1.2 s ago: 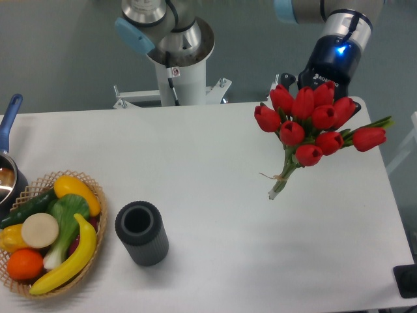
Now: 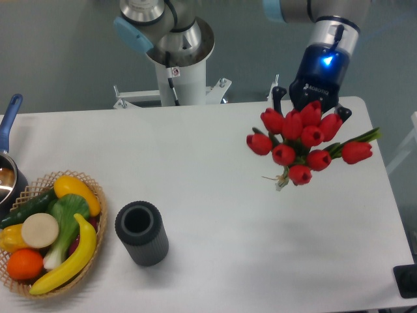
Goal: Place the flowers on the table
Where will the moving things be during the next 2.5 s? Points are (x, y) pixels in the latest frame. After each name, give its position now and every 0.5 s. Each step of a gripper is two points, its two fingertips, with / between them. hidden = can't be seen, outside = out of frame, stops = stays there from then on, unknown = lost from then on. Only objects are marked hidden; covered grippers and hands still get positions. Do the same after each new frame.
red tulip bouquet: (305, 143) (298, 158) (274, 182) (258, 200) (251, 205) (233, 223)
gripper: (305, 155)/(284, 148) (305, 161)/(284, 157) (285, 184)/(265, 179) (273, 196)/(256, 190) (269, 196)/(253, 190) (256, 206)/(241, 199)

